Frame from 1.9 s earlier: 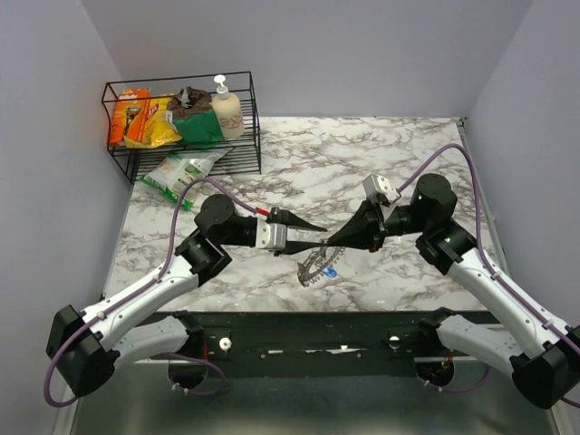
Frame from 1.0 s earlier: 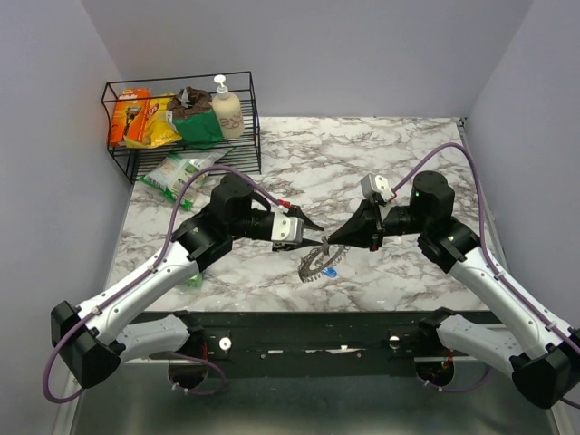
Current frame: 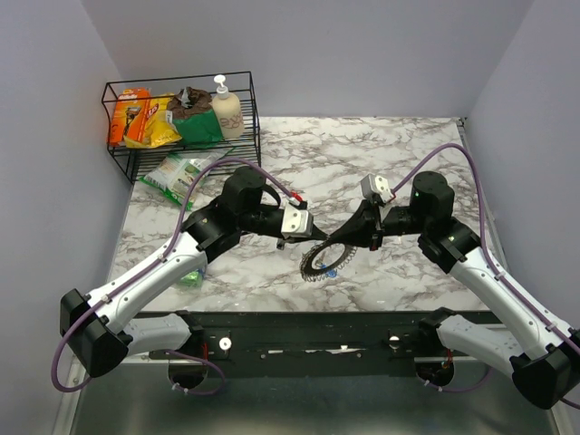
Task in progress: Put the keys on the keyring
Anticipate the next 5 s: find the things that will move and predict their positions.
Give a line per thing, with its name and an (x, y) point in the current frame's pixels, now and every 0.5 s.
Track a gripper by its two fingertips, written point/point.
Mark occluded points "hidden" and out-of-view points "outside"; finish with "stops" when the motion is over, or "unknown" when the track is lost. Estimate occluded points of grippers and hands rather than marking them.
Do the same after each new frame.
metal disc with keyrings: (327, 259) (324, 256) (321, 252) (315, 252) (305, 254) (289, 257) (282, 246) (267, 224) (270, 229) stops
robot's left gripper: (328, 238)/(328, 238) (327, 240)/(327, 240) (320, 235)/(320, 235) (316, 235)/(316, 235) (302, 241)/(302, 241) (281, 244)/(281, 244) (278, 234)/(278, 234) (261, 213)/(261, 213) stops
robot's right gripper: (328, 238)/(328, 238) (333, 243)/(334, 223) (335, 241)/(341, 208) (334, 240)/(341, 206) (329, 224)/(345, 197) (327, 229)/(347, 216) (317, 251)/(334, 235) (311, 265)/(320, 254) (311, 271)/(318, 263) (315, 270)/(321, 264) (316, 265)/(319, 262)

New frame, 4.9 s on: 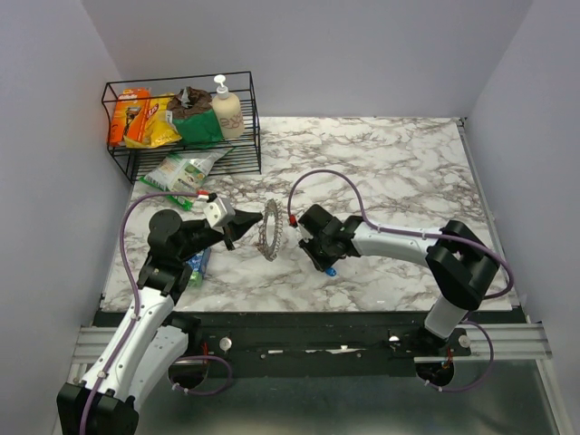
robot's right gripper: (317, 267)/(320, 263) (310, 257)/(314, 253) (319, 258)/(326, 254) (328, 254)/(333, 253) (324, 260)/(329, 259) (325, 263)/(331, 262) (325, 264)/(328, 264) (323, 263)/(323, 263) stops

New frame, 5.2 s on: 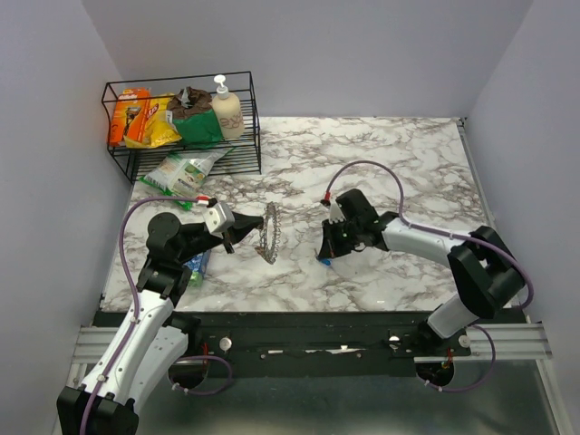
metal disc with keyrings: (270, 233) (273, 237) (277, 241) (284, 245) (290, 246) stops
key with blue tag: (323, 259) (314, 248) (310, 246) (302, 244) (294, 239) stops
robot's left gripper: (263, 218)/(263, 218) (266, 223)/(266, 223) (269, 229)/(269, 229) (278, 233)/(278, 233) (288, 232)/(288, 232) stops
robot's right gripper: (320, 257)/(320, 257) (316, 241)/(316, 241) (312, 241)/(312, 241) (305, 236)/(305, 236) (297, 230)/(297, 230) (294, 230)/(294, 230) (293, 230)/(293, 230) (293, 229)/(293, 229) (293, 227)/(293, 227) (293, 228)/(293, 228) (294, 237)/(299, 225)

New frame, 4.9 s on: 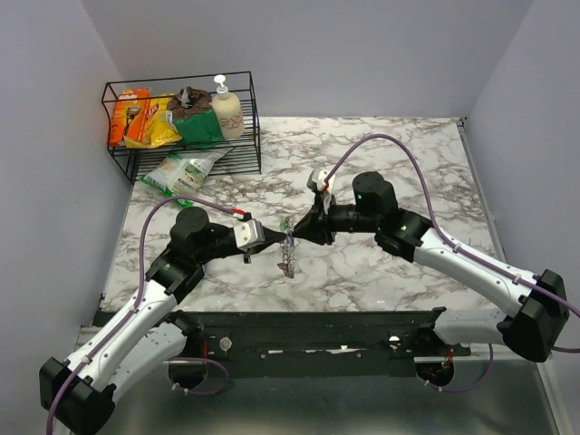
metal disc with keyrings: (288, 247) (290, 252) (296, 265) (296, 265) (294, 267) (292, 268) (293, 271) (297, 272) (301, 269) (304, 269) (305, 269)
key with blue tag: (291, 239) (292, 244) (298, 255) (298, 256) (298, 255) (298, 255) (299, 256) (301, 257) (305, 258) stops
robot's left gripper: (287, 236)/(287, 236) (288, 241)/(288, 241) (293, 249)/(293, 249) (294, 248)/(294, 248) (294, 248)/(294, 248) (294, 247)/(294, 247) (294, 247)/(294, 247) (292, 236)/(292, 243) (298, 231)/(296, 245) (307, 240)/(304, 251) (306, 246)/(305, 250)
robot's right gripper: (292, 233)/(294, 228) (307, 245)/(315, 214) (302, 260)/(299, 237) (296, 253)/(295, 244) (295, 250)/(294, 240) (296, 246)/(296, 240) (296, 243)/(296, 243) (299, 246)/(299, 246) (301, 246)/(301, 246) stops

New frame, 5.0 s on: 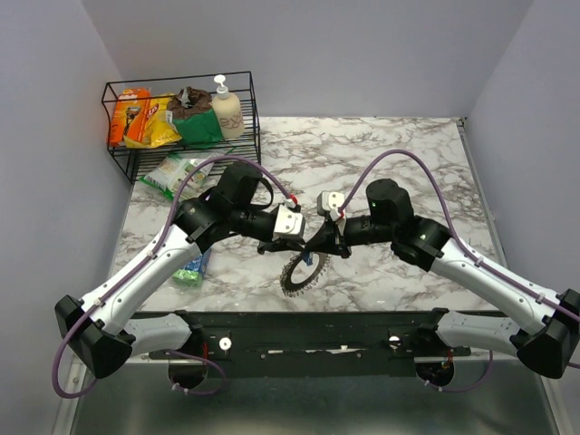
metal disc with keyrings: (305, 269) (306, 266) (310, 258) (318, 251) (326, 247) (326, 248) (325, 247) (323, 244) (320, 251) (314, 251) (316, 249)
key with blue tag: (308, 258) (309, 256) (310, 252) (317, 243) (322, 239) (325, 237) (327, 236) (328, 234) (326, 237) stops
robot's left gripper: (306, 246)/(305, 250) (307, 248)/(307, 248) (308, 244)/(308, 244) (315, 233)/(315, 233) (320, 226)/(320, 226) (326, 225)/(326, 225) (322, 226)/(322, 226) stops
robot's right gripper: (305, 247)/(305, 247) (307, 247)/(307, 247) (313, 246)/(316, 222) (322, 234)/(329, 210) (334, 235)/(341, 208) (332, 236)/(335, 213) (330, 223)/(332, 214) (330, 222)/(330, 220) (328, 227)/(328, 227) (327, 231)/(327, 231) (332, 243)/(336, 220)

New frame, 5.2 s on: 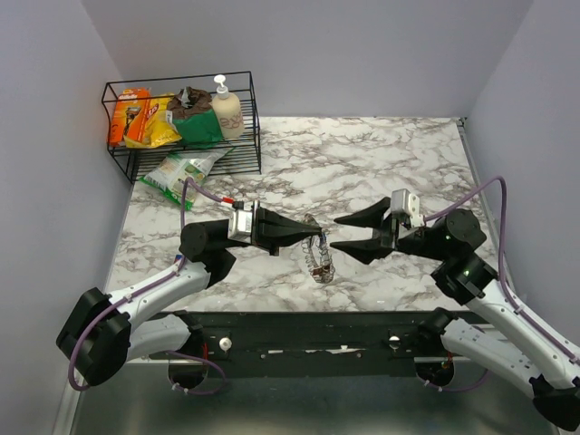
metal disc with keyrings: (317, 248) (318, 250) (318, 251) (318, 251) (310, 247) (305, 251) (306, 255) (308, 256) (309, 254) (310, 250) (312, 247)
key with blue tag: (324, 238) (324, 240) (324, 241) (324, 242) (318, 236) (312, 244) (312, 247) (313, 246) (315, 245) (314, 243) (314, 238)
robot's left gripper: (321, 229)/(321, 229) (321, 229)/(321, 229) (321, 230)/(321, 230) (320, 214)/(321, 231) (308, 196)/(314, 220) (304, 224)/(309, 244) (307, 229)/(309, 240) (310, 237)/(310, 237) (314, 234)/(314, 234) (312, 230)/(312, 230) (311, 227)/(311, 227)
robot's right gripper: (330, 241)/(334, 219) (324, 237)/(325, 225) (323, 230)/(323, 230) (324, 226)/(324, 226) (316, 224)/(316, 224) (309, 233)/(309, 233) (308, 236)/(308, 236) (310, 237)/(310, 237) (314, 234)/(315, 228) (322, 222)/(330, 203) (325, 235)/(327, 217)

